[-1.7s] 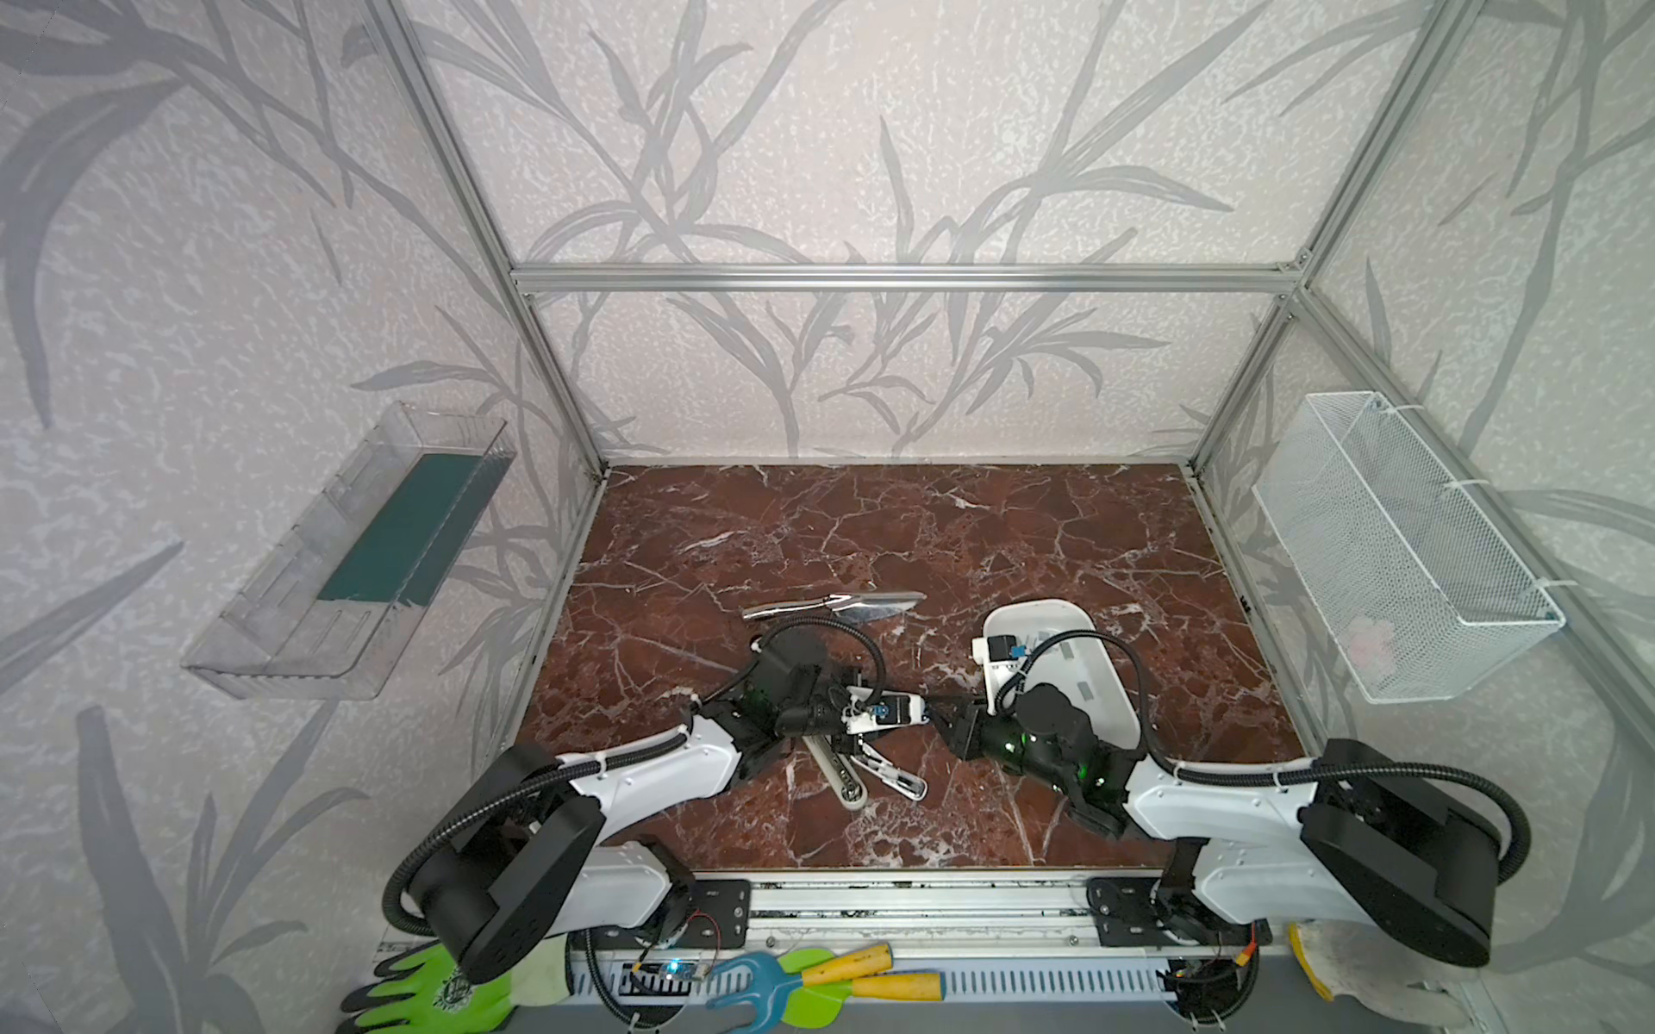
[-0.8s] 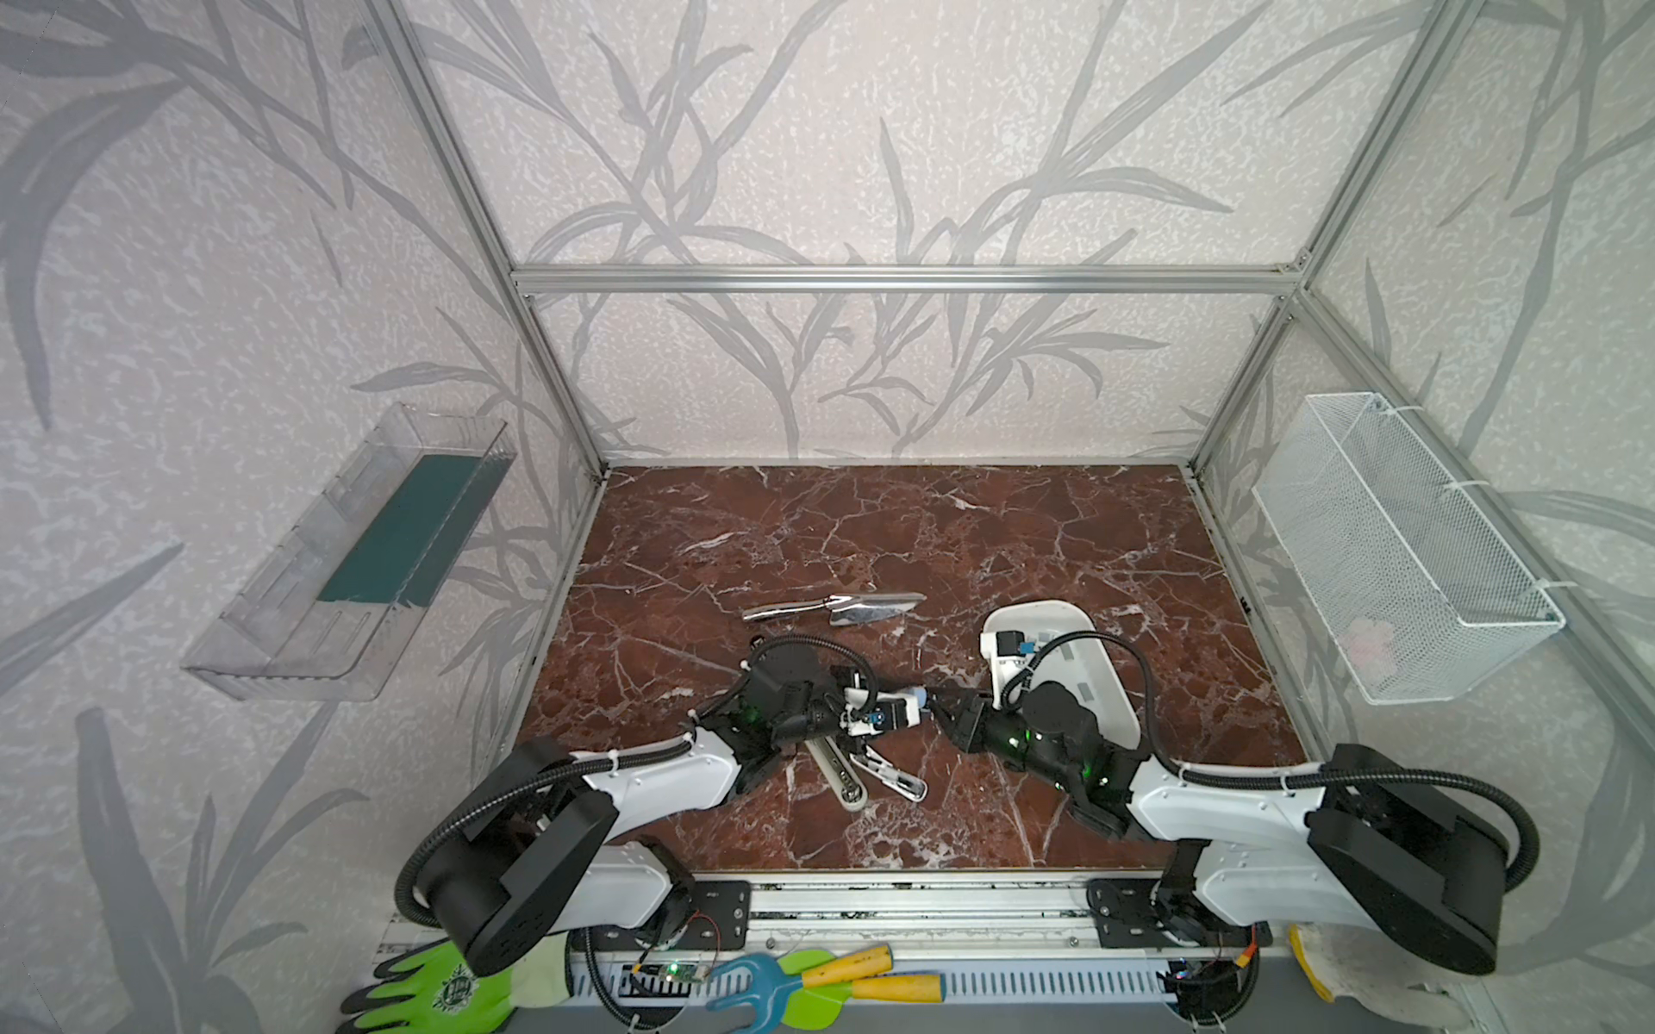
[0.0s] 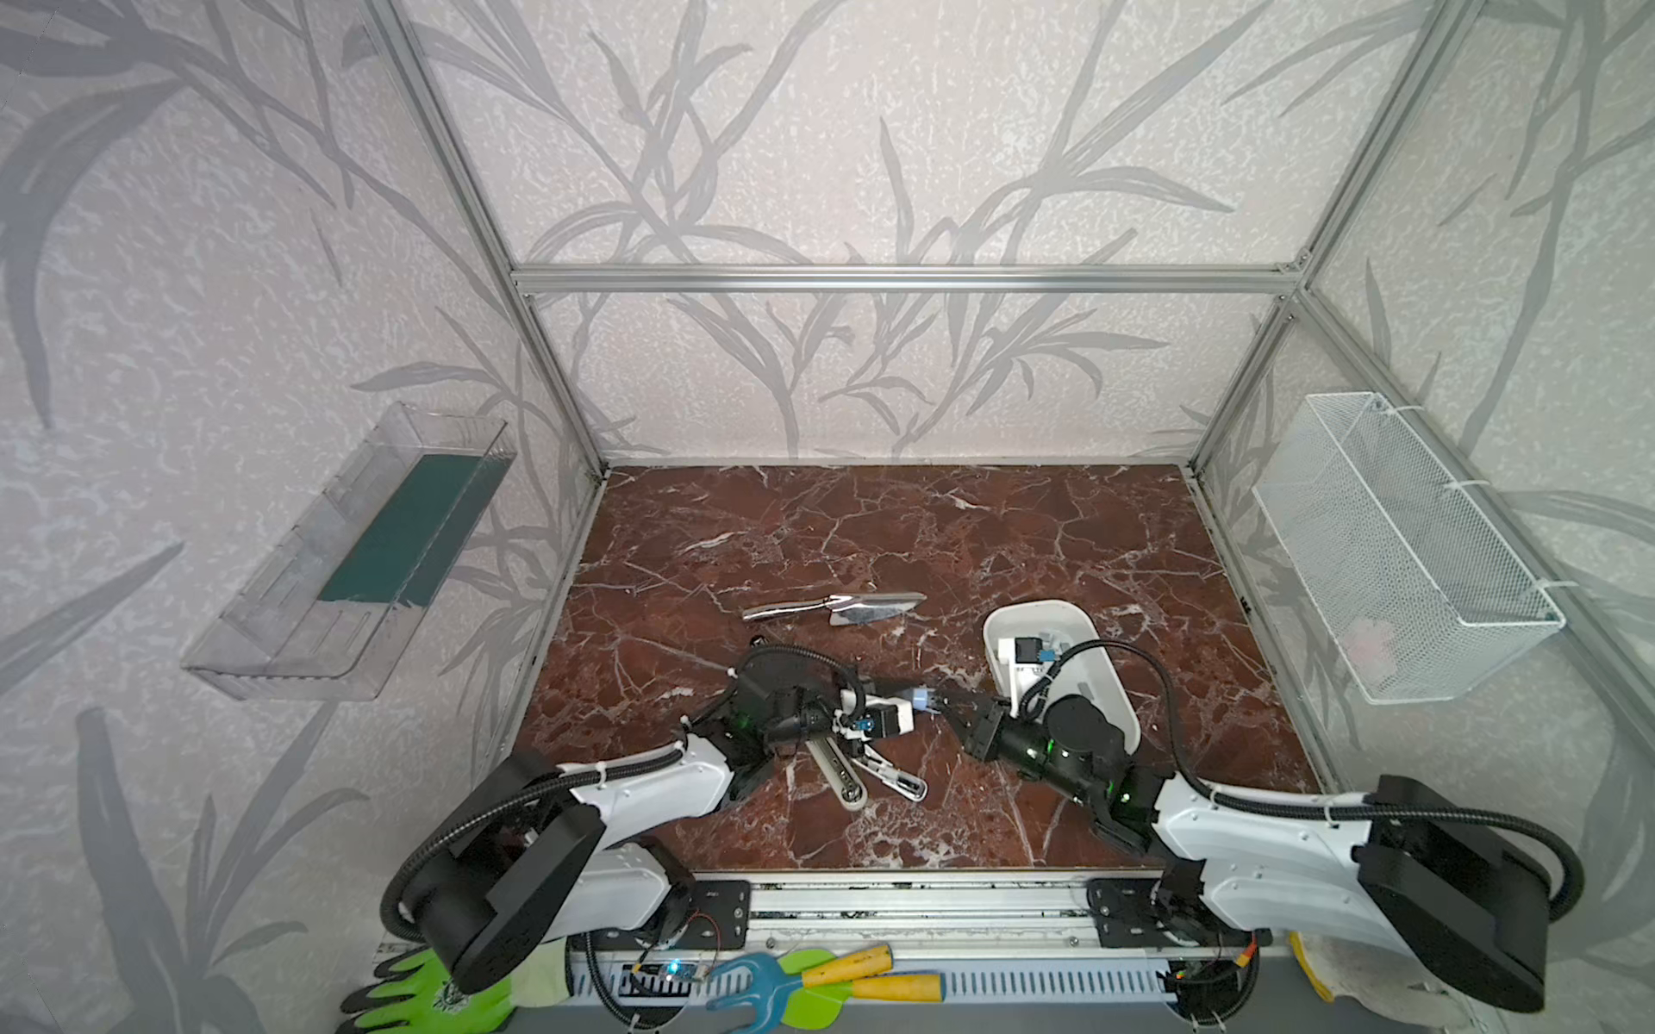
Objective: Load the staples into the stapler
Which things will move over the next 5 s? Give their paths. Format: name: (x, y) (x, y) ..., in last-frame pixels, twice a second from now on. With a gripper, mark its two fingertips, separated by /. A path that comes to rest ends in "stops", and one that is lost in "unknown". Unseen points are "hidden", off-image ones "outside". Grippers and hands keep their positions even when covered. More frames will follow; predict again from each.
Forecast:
robot's left gripper: (914, 690)/(916, 707) (889, 675)/(889, 675) (906, 680)/(910, 709) (943, 723)/(941, 754) (967, 706)/(967, 716) (944, 689)/(945, 695) (936, 688)/(939, 721) (957, 706)/(958, 736) (972, 684)/(975, 700) (923, 653)/(927, 665) (911, 649)/(916, 663)
robot's right gripper: (936, 697)/(937, 697) (969, 705)/(971, 705) (969, 712)/(971, 712) (958, 706)/(960, 706) (960, 705)/(962, 705) (965, 705)/(967, 705) (968, 703)/(970, 703) (961, 704)/(963, 704) (973, 697)/(975, 697) stops

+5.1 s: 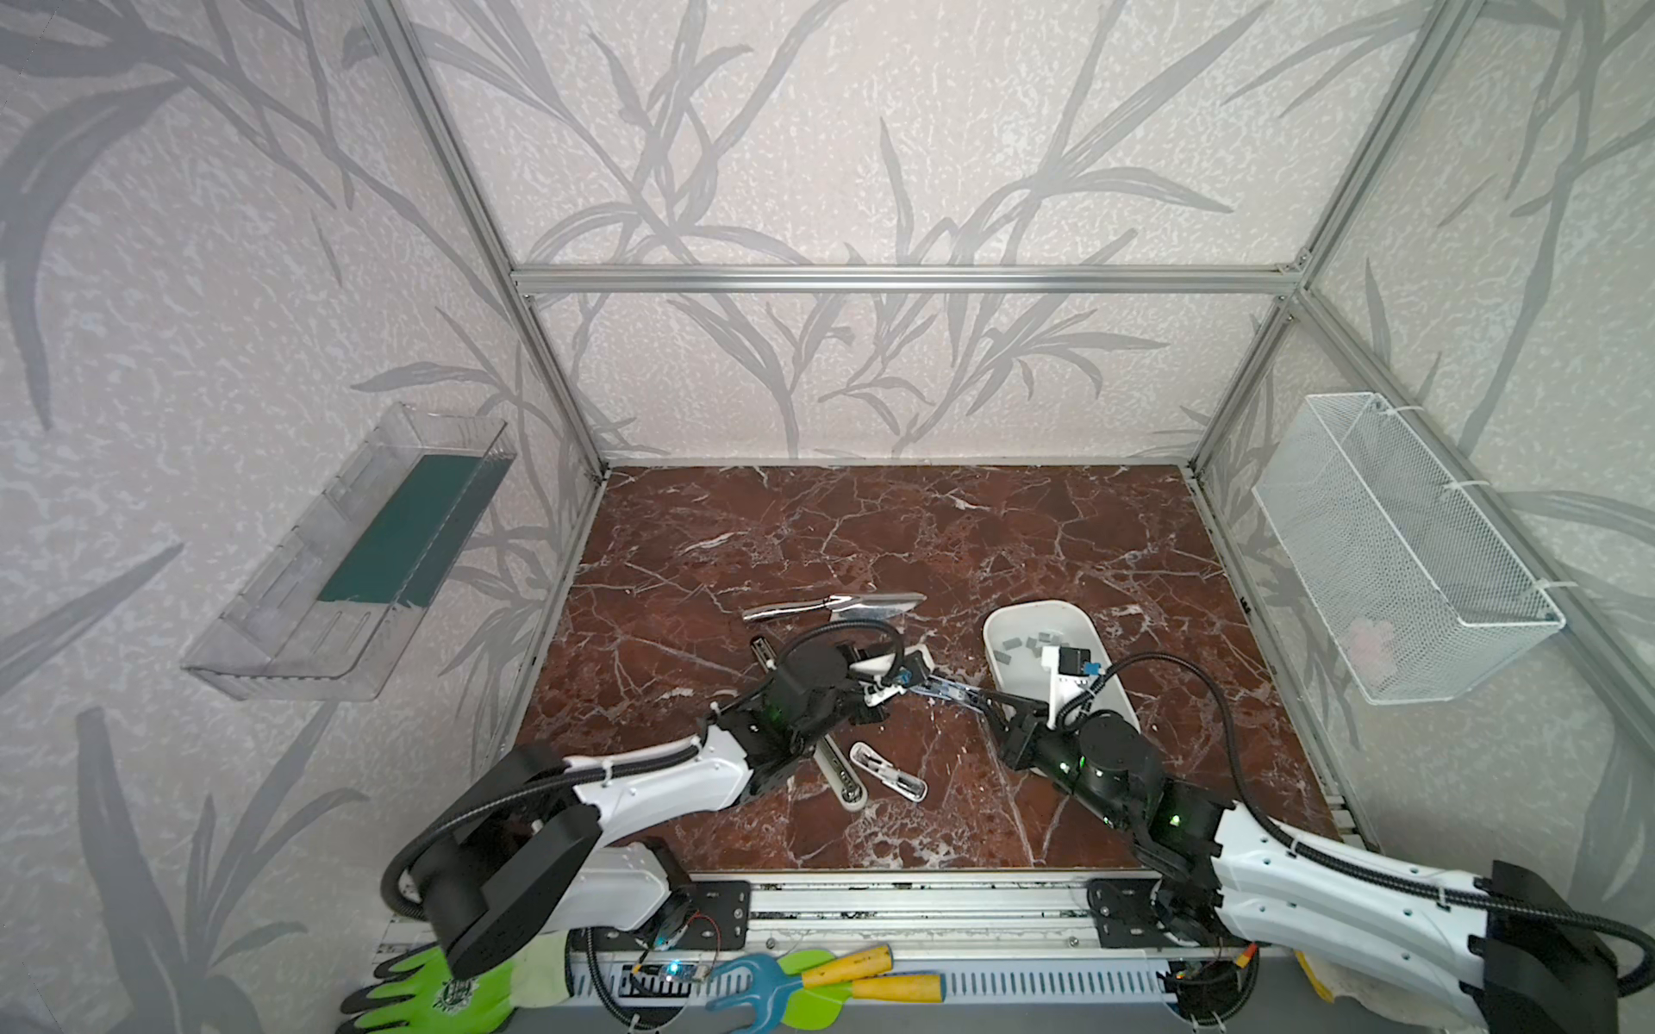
small blue stapler: (949, 690) (939, 690) (940, 705) (927, 717) stops
robot's left gripper: (898, 642)/(906, 658) (926, 701)/(929, 733) (953, 694)/(955, 724) (951, 705)/(950, 715) (926, 745)/(921, 755) (945, 731)/(939, 740) (947, 724)/(932, 746) (945, 678)/(934, 710) (896, 599)/(909, 633) (873, 576)/(891, 605) (874, 576)/(892, 606)
robot's right gripper: (980, 695)/(982, 695) (971, 696)/(973, 696) (957, 702)/(959, 702) (971, 700)/(982, 700) (1007, 687)/(1027, 688) (1023, 680)/(1047, 684) (1039, 681)/(1063, 688) (1044, 635)/(1069, 644) (1050, 641)/(1071, 649) (1072, 676)/(1095, 683) (1079, 693)/(1105, 700)

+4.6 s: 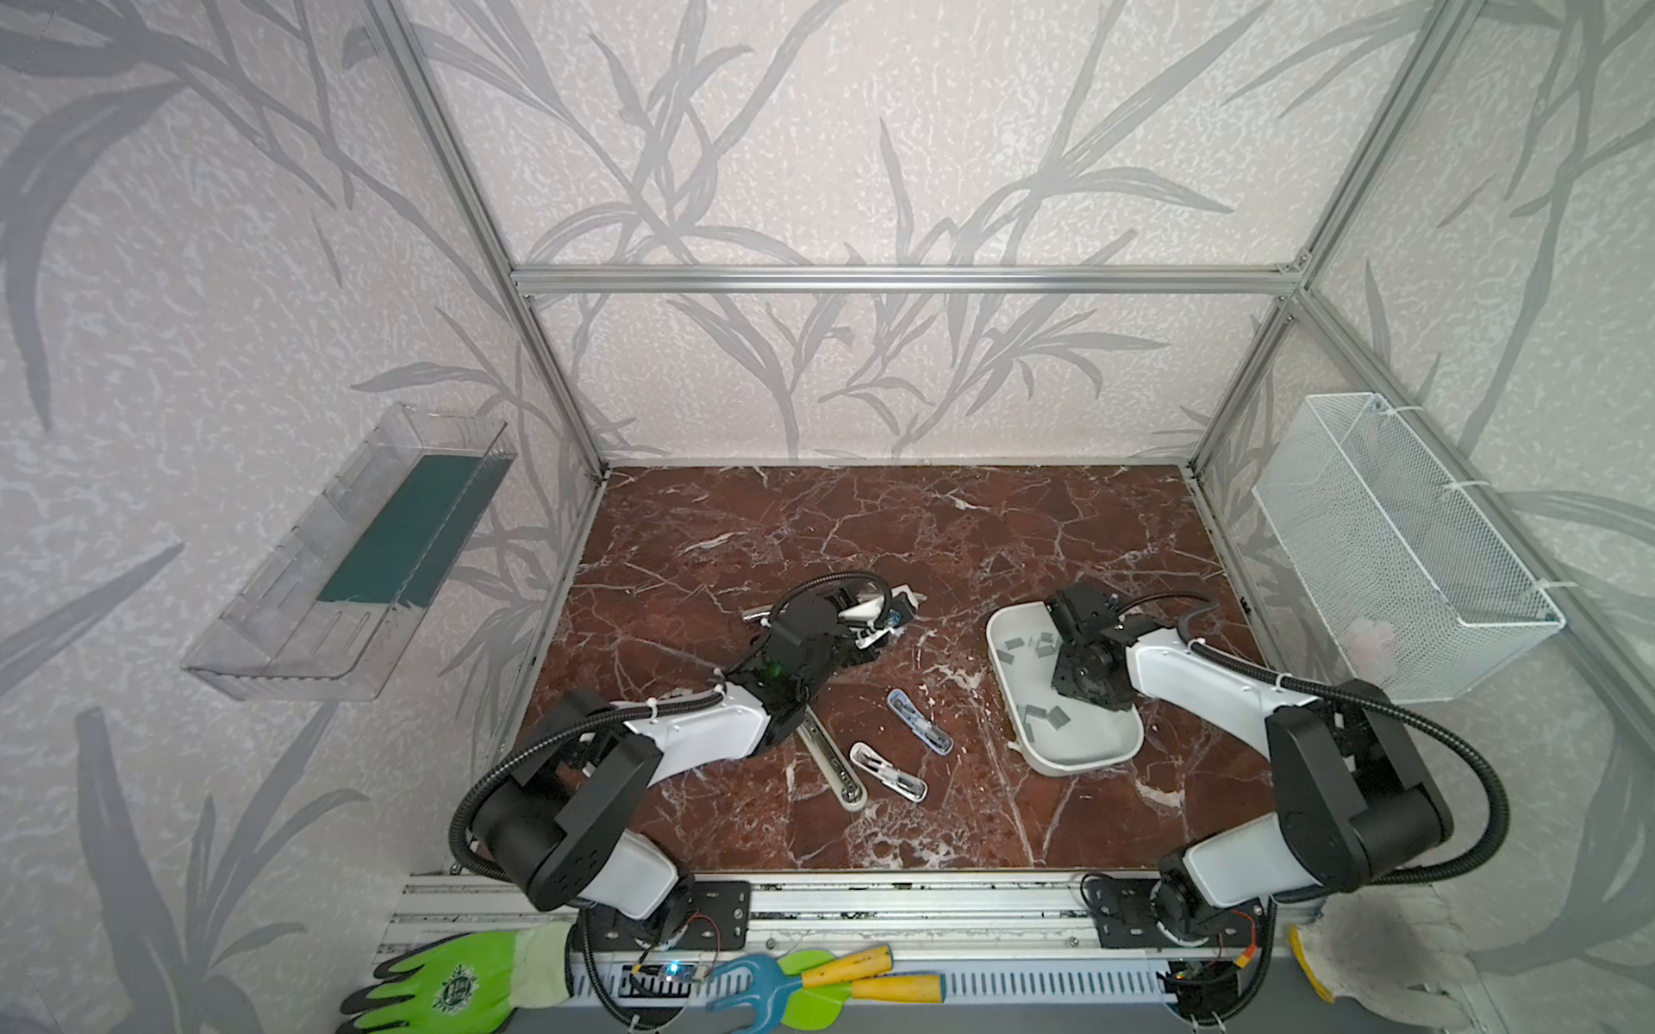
robot's left gripper: (872, 576)/(890, 606) (874, 576)/(892, 605) (876, 579)/(893, 607) (878, 580)/(895, 608) (878, 580)/(895, 609) (880, 582)/(896, 610) (880, 582)/(896, 610) (849, 559)/(880, 587) (744, 593)/(811, 602) (724, 660)/(788, 660) (719, 673)/(782, 672)
robot's right gripper: (1076, 682)/(1100, 690) (1078, 690)/(1104, 697) (1063, 686)/(1082, 693) (1071, 686)/(1095, 696) (1070, 678)/(1090, 687) (1074, 673)/(1089, 680) (1077, 674)/(1085, 678) (1084, 654)/(1091, 657) (1040, 653)/(1047, 653) (953, 725)/(958, 722) (897, 738)/(902, 734)

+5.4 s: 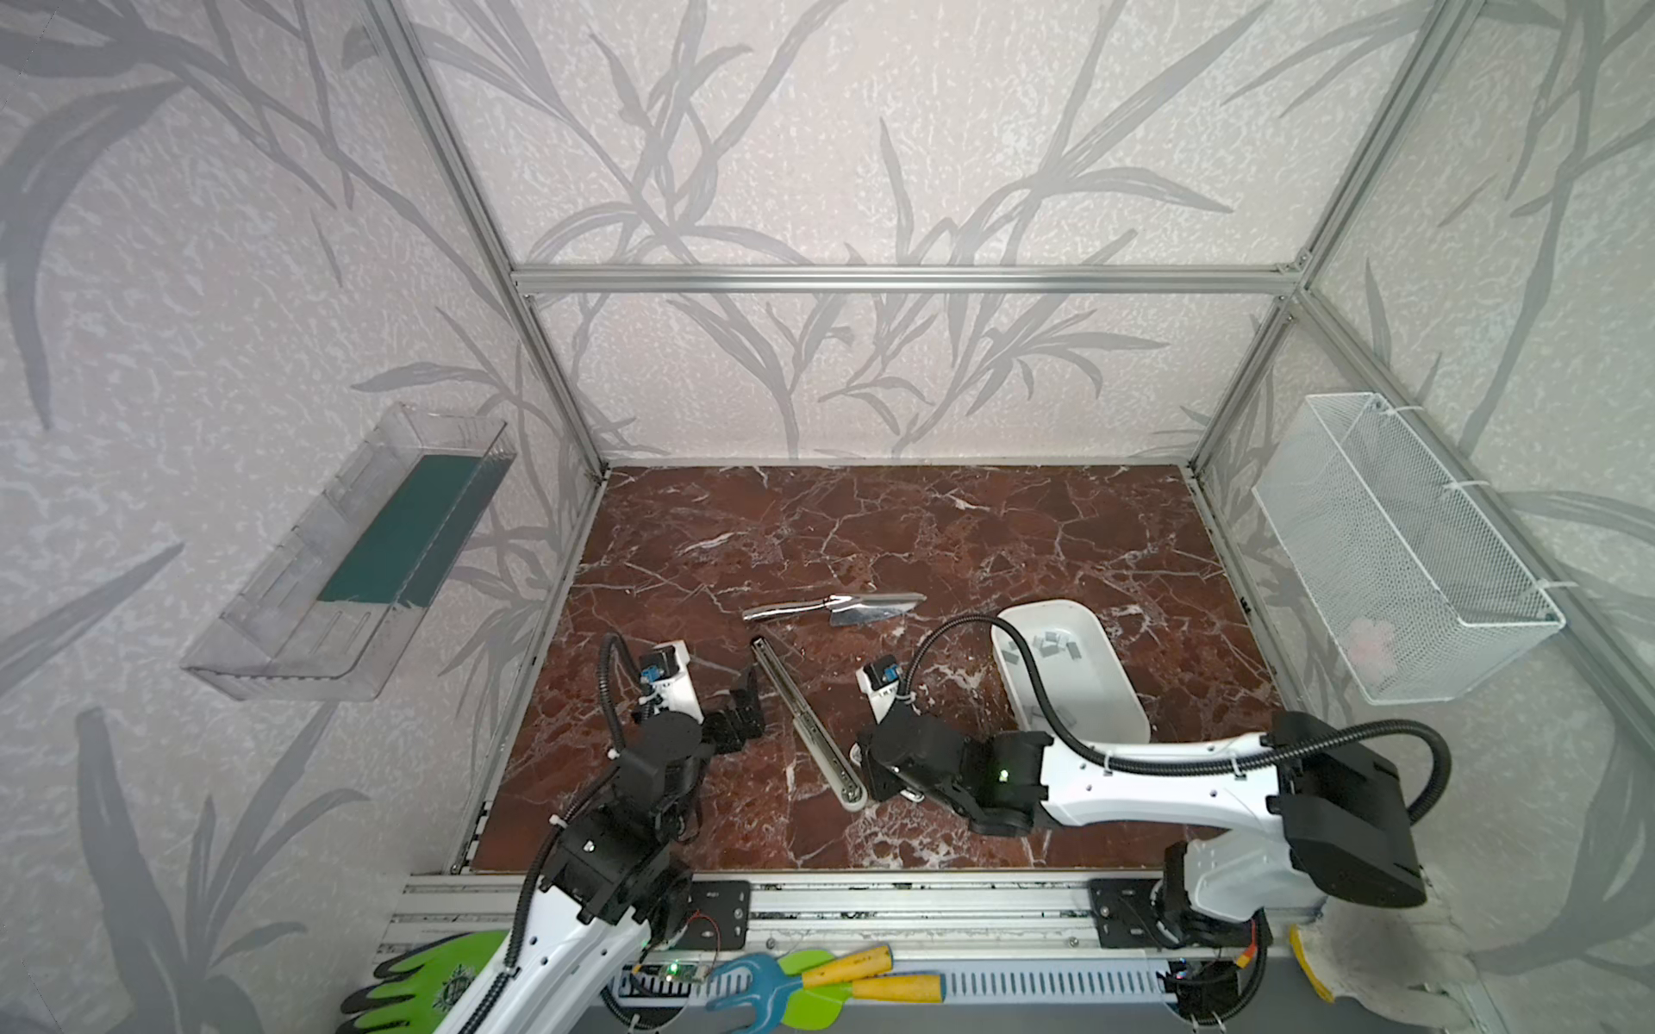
robot's right gripper: (857, 736)/(863, 733) (837, 755)/(844, 752) stops

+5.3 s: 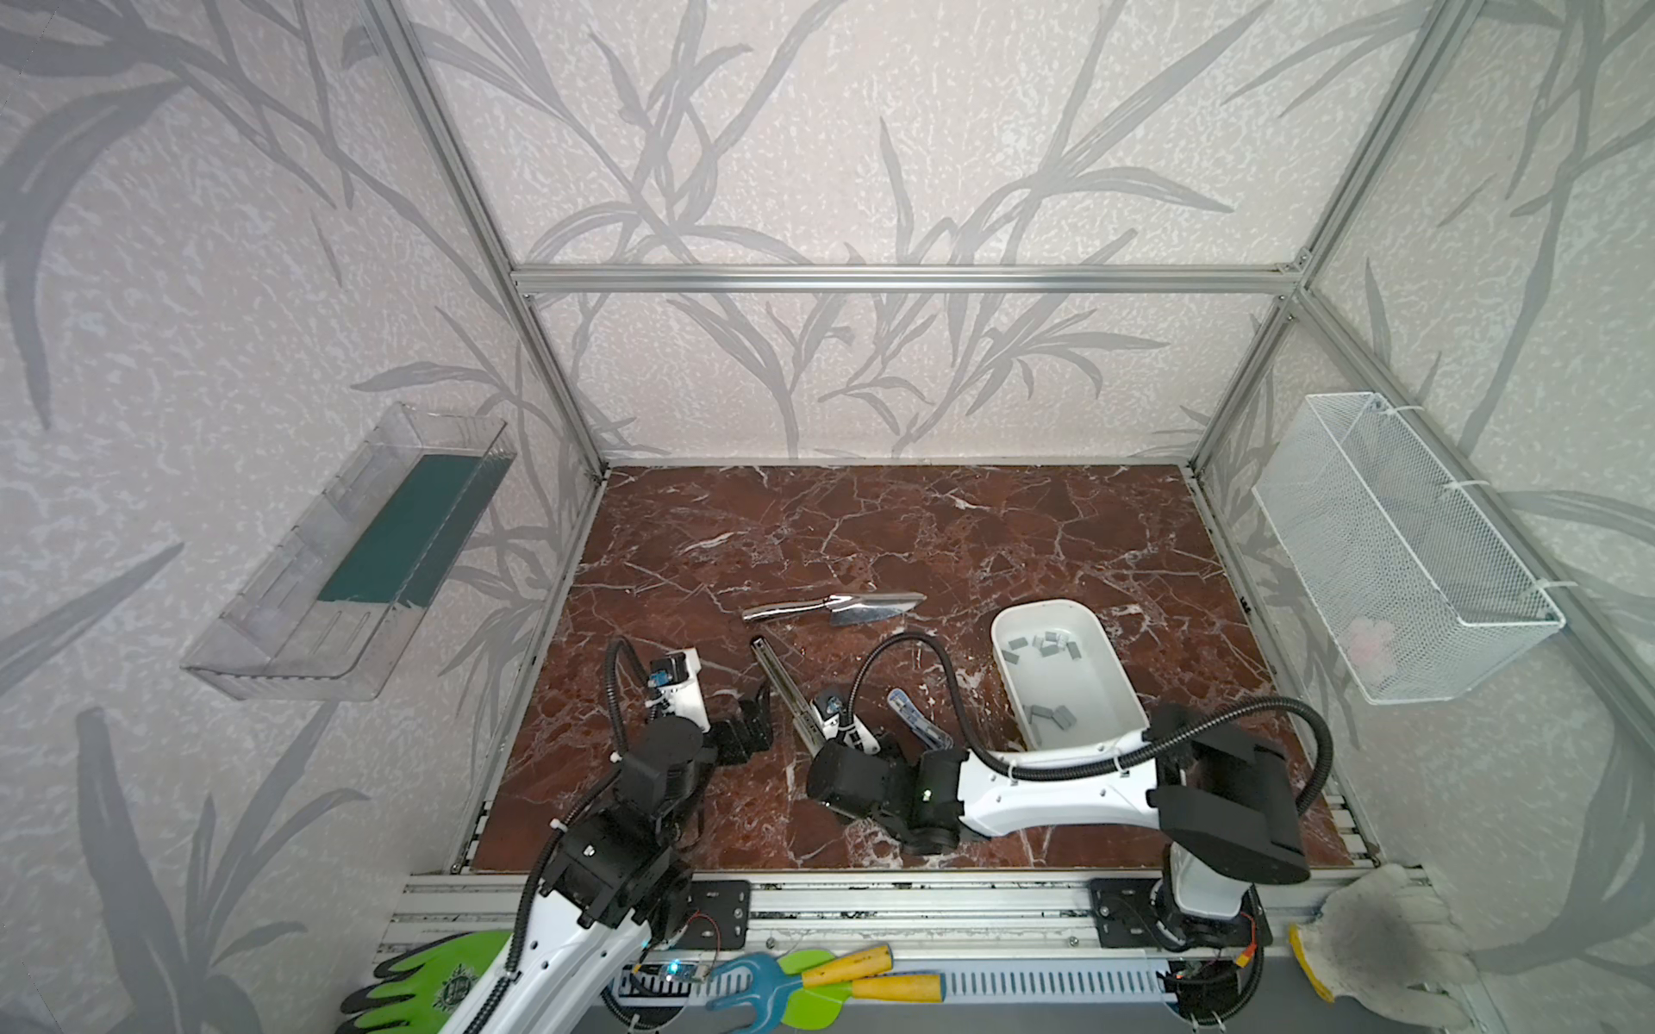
robot's right gripper: (834, 756)/(840, 752) (832, 756)/(838, 752) (832, 761)/(838, 757) (832, 762)/(838, 758) (832, 763)/(838, 759) (834, 765)/(840, 761) (844, 773)/(850, 769) (860, 786)/(866, 782) (862, 789)/(870, 783) (863, 792)/(876, 782) (859, 793)/(883, 775)

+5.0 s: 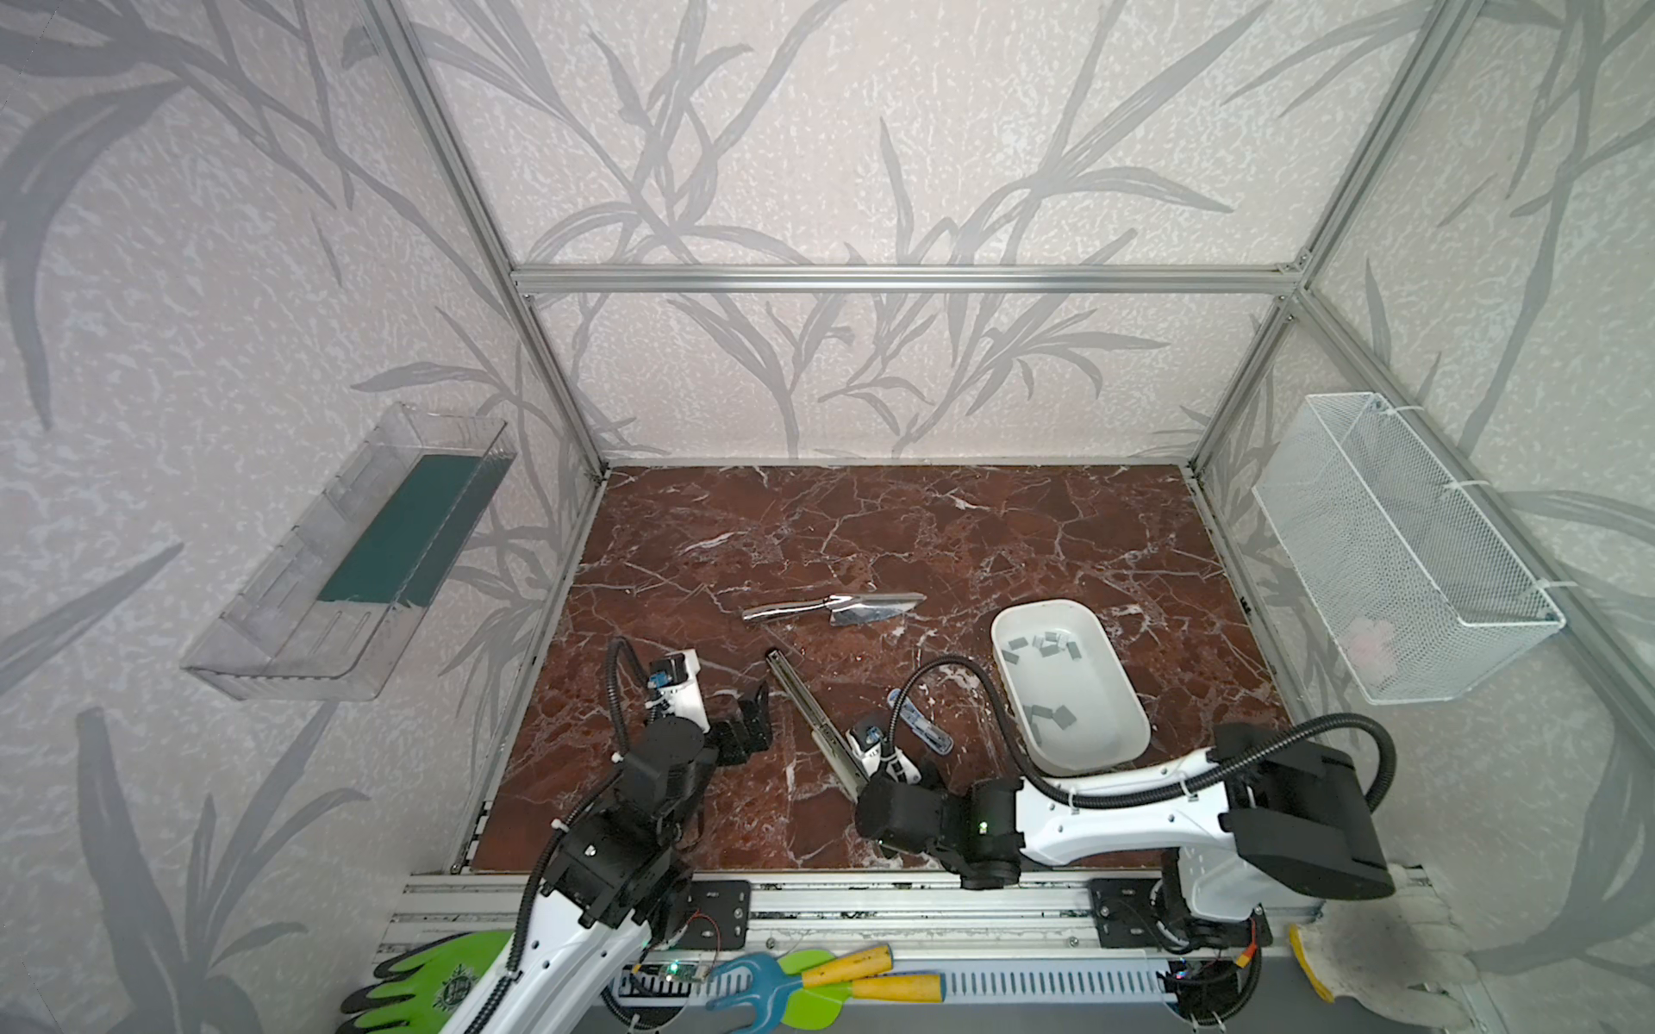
robot's right gripper: (859, 793)/(883, 775) (855, 797)/(868, 786) (837, 791)/(847, 784) (828, 783)/(837, 777) (828, 779)/(844, 771) (825, 733)/(856, 716) (1028, 614)/(1053, 617) (1063, 639)/(1087, 645) (1049, 643)/(1068, 649) stops

